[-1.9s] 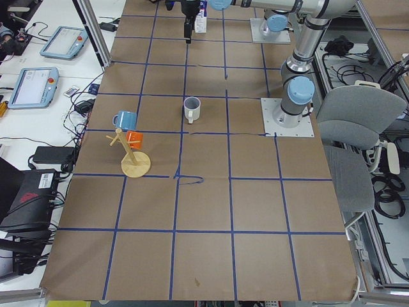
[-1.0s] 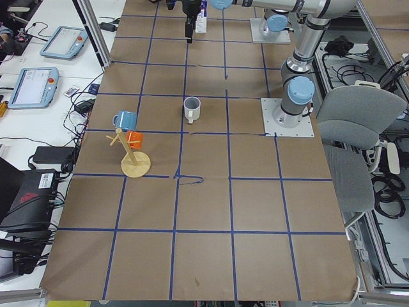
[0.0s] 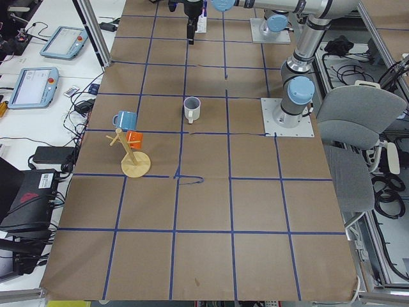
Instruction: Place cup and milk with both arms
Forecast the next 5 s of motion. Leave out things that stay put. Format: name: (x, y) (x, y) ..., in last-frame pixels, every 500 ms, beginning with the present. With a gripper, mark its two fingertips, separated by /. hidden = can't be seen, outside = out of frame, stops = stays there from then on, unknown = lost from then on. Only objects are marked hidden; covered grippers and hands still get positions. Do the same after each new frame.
white mug: (192, 109) (192, 109) (192, 109) (192, 109) (192, 109) (192, 109) (189, 104) (185, 95) (180, 76) (180, 67) (183, 62)
robot's left gripper: (192, 45)/(195, 33) (193, 48)/(195, 35) (194, 69)/(196, 56) (192, 91)/(194, 79) (193, 104)/(195, 93) (194, 103)/(195, 100) (193, 100)/(193, 100) (186, 87)/(186, 87) (179, 69)/(178, 69) (175, 54)/(175, 53) (181, 51)/(181, 50)

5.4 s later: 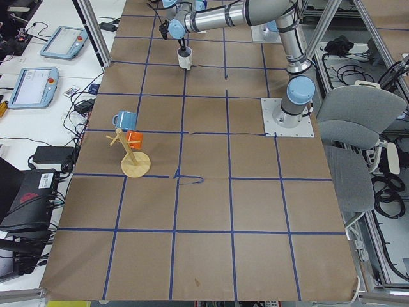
blue and white milk carton: (200, 17) (200, 17) (200, 17) (200, 17) (200, 17) (200, 17) (200, 17) (199, 16) (198, 14) (193, 15) (181, 19)
robot's left gripper: (184, 51)/(184, 51) (187, 52)/(185, 47) (182, 47)/(179, 35) (185, 43)/(183, 31) (198, 48)/(197, 35) (190, 54)/(192, 41) (186, 53)/(187, 40) stops
robot's right gripper: outside outside outside outside outside (198, 2)/outside (199, 5)/outside (200, 8)/(200, 0) (200, 7)/(200, 3) (196, 4)/(197, 1) (184, 8)/(184, 5)

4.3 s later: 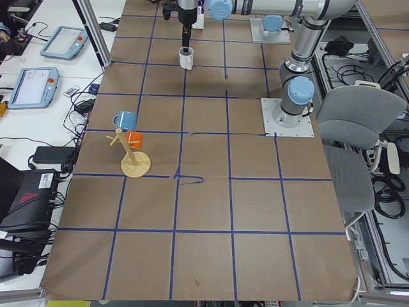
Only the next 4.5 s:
blue and white milk carton: (197, 13) (186, 18) (179, 23) (180, 33) (181, 38) (181, 41) stops
robot's right gripper: (199, 5)/(199, 2) (190, 4)/(190, 2) (179, 16)/(179, 13) (180, 27)/(181, 24) (183, 31)/(184, 29) (184, 34)/(185, 31) (180, 28)/(183, 20) (181, 3)/outside outside outside

